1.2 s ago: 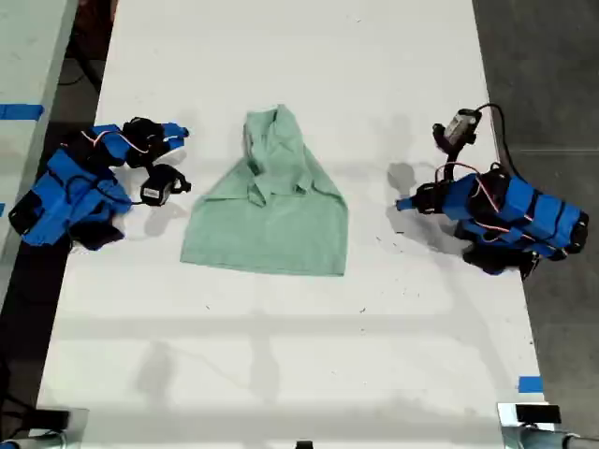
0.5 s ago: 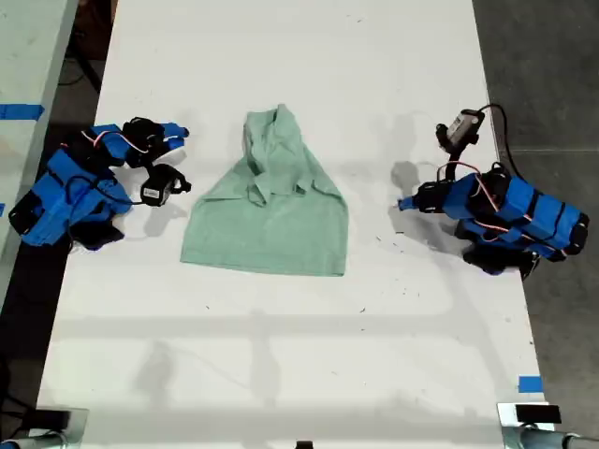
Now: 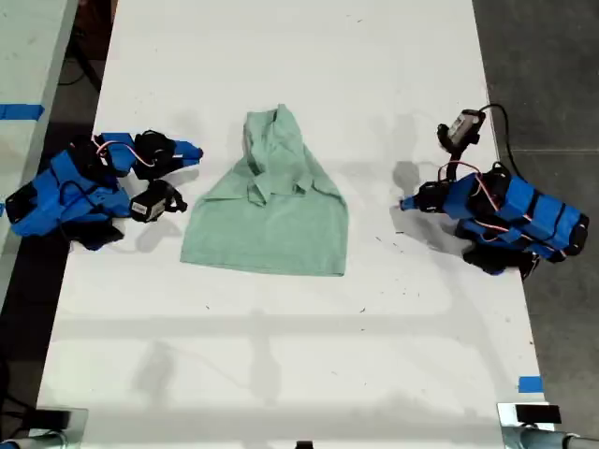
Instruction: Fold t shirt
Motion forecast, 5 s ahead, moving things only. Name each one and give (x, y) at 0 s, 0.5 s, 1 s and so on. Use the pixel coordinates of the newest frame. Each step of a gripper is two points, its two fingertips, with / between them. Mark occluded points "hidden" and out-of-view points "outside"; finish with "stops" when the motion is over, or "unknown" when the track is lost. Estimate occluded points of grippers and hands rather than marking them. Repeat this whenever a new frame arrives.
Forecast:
green t-shirt: (271, 207) (271, 207) (278, 209) (285, 210) (277, 210) stops
robot's left gripper: (202, 161)/(203, 159) (211, 175)/(211, 175) (211, 175)/(211, 175) (210, 175)/(210, 175) (210, 175)/(210, 175) (210, 176)/(210, 176) (210, 176)/(210, 176) (210, 166)/(210, 166) (201, 150)/(202, 150) (206, 157)/(206, 157) (204, 156)/(204, 156)
robot's right gripper: (407, 206)/(406, 206) (389, 207)/(371, 207) (357, 226)/(338, 226) (364, 226)/(363, 226) (330, 214)/(329, 214) (287, 228)/(273, 230) (341, 198)/(333, 198) (406, 213)/(405, 213) (406, 205)/(404, 205) stops

